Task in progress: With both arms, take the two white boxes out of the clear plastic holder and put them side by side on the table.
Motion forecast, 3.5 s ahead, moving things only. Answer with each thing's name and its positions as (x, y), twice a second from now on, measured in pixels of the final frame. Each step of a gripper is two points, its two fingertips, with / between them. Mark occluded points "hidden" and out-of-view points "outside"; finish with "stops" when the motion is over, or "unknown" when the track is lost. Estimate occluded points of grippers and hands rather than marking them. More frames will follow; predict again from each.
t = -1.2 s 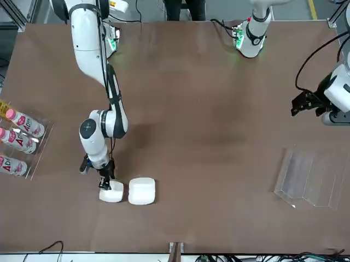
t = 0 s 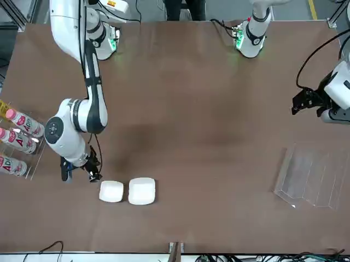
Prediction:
left gripper: (92, 182)/(100, 179) (90, 177)/(94, 173) (86, 171)/(89, 165) (77, 165)/(80, 160) (69, 160)/(71, 155) (59, 150)/(61, 145) (43, 132)/(45, 127) (34, 120)/(37, 114)

